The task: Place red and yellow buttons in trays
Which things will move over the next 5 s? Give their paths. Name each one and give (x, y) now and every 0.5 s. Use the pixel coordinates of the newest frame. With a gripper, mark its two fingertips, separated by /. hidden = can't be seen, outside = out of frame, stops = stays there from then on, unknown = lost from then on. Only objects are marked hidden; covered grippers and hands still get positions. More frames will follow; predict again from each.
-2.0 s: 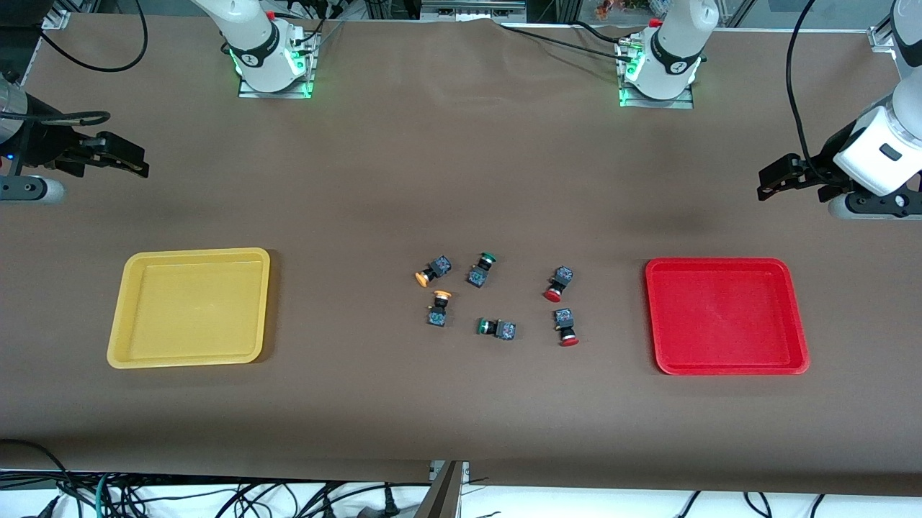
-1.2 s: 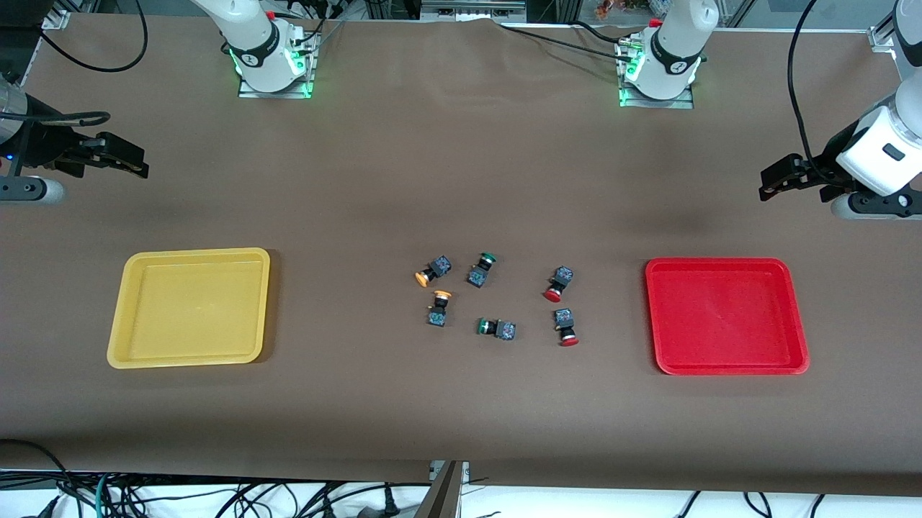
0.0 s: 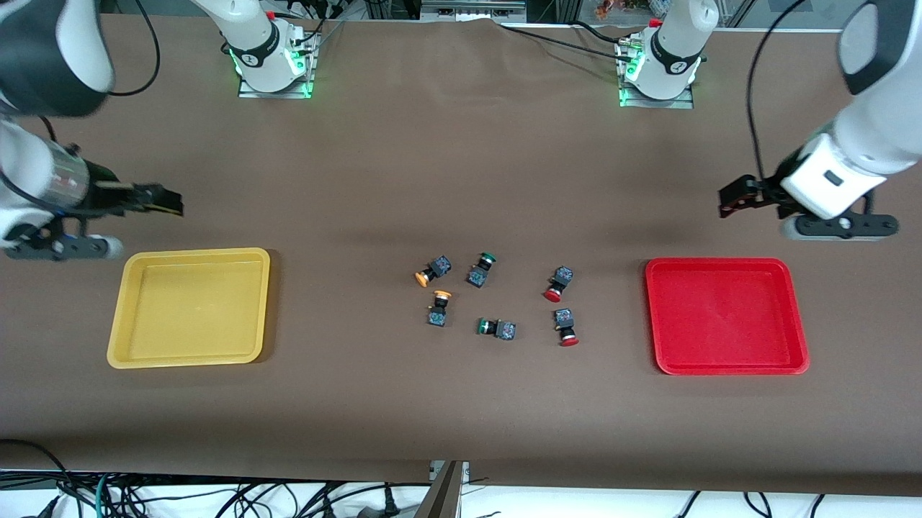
yellow push button: (434, 270) (434, 270) (434, 270) (434, 270) (434, 270) (433, 271) (433, 272) (339, 301) (241, 315) (169, 314) (164, 313)
red push button: (558, 283) (558, 283) (558, 283) (558, 283) (558, 283) (558, 284) (558, 285) (558, 288) (609, 296) (686, 306) (706, 308)
robot's left gripper: (721, 212)/(774, 213) (653, 243)/(703, 243) (576, 264)/(621, 265) (562, 254)/(603, 270) (556, 260)/(593, 278) (549, 268)/(583, 285) (551, 275)/(575, 287) (555, 278)/(569, 285) (593, 288)/(609, 294) (678, 306)/(695, 306) (694, 307)/(710, 305)
robot's right gripper: (125, 212)/(179, 212) (228, 256)/(274, 266) (341, 269)/(377, 290) (403, 269)/(434, 291) (419, 260)/(450, 280) (427, 259)/(452, 274) (429, 266)/(442, 274) (348, 287)/(365, 293) (210, 309)/(228, 312) (157, 305)/(174, 308) (162, 303)/(178, 305)

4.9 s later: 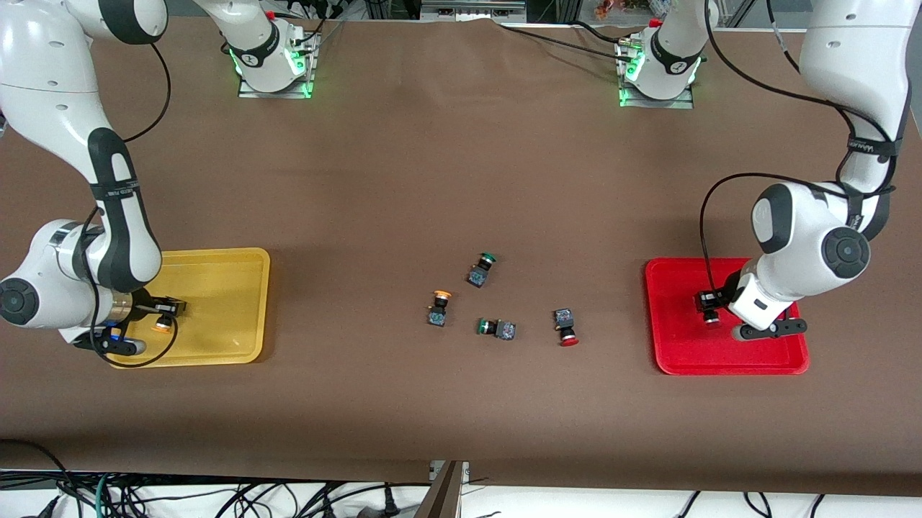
yellow push button: (439, 308) (439, 308) (439, 308) (439, 308) (439, 308) (439, 308) (439, 308) (414, 321) (313, 332) (217, 331) (210, 322)
red push button: (566, 327) (566, 327) (566, 327) (566, 327) (566, 327) (566, 327) hidden hidden (664, 327) (739, 324) (733, 317)
robot's left gripper: (698, 306)/(714, 304) (681, 307)/(703, 305) (688, 316)/(727, 312) (652, 315)/(694, 314) (571, 310)/(611, 307) (551, 321)/(588, 313) (557, 326)/(579, 321) (568, 331)/(583, 327) (647, 326)/(665, 325) (731, 319)/(749, 322) (724, 317)/(740, 320)
robot's right gripper: (164, 303)/(180, 306) (150, 300)/(173, 303) (198, 318)/(238, 323) (320, 316)/(358, 327) (403, 304)/(437, 317) (411, 307)/(445, 319) (420, 308)/(449, 317) (416, 324)/(432, 329) (298, 340)/(317, 342) (202, 336)/(220, 334) (199, 327)/(217, 325)

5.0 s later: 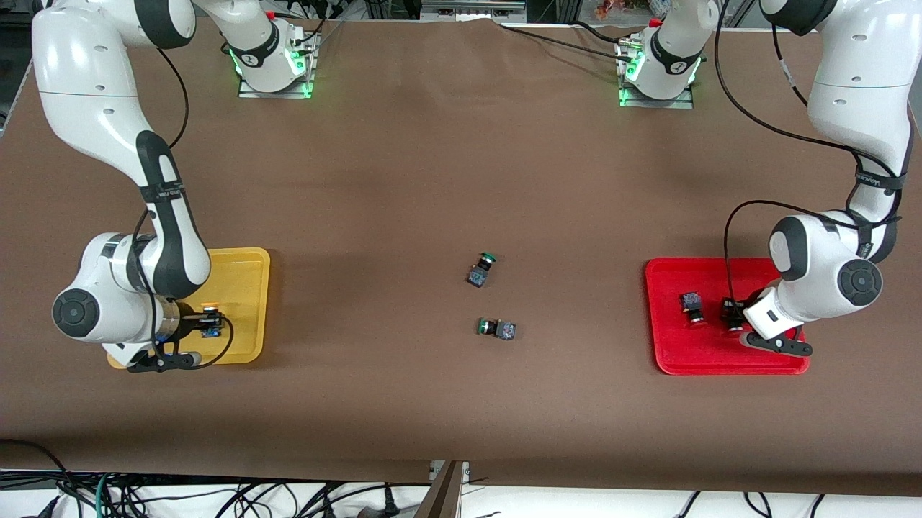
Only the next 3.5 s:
robot's left gripper: (723, 316)/(739, 320) (720, 317)/(751, 324) (762, 300)/(808, 308) (774, 252)/(826, 254) (765, 216)/(820, 219) (779, 200)/(836, 202) (773, 186)/(830, 188) (773, 182)/(830, 185)
robot's right gripper: (201, 325)/(218, 324) (182, 319)/(216, 318) (122, 287)/(170, 286) (87, 238)/(141, 235) (53, 199)/(116, 193) (64, 170)/(125, 165) stops

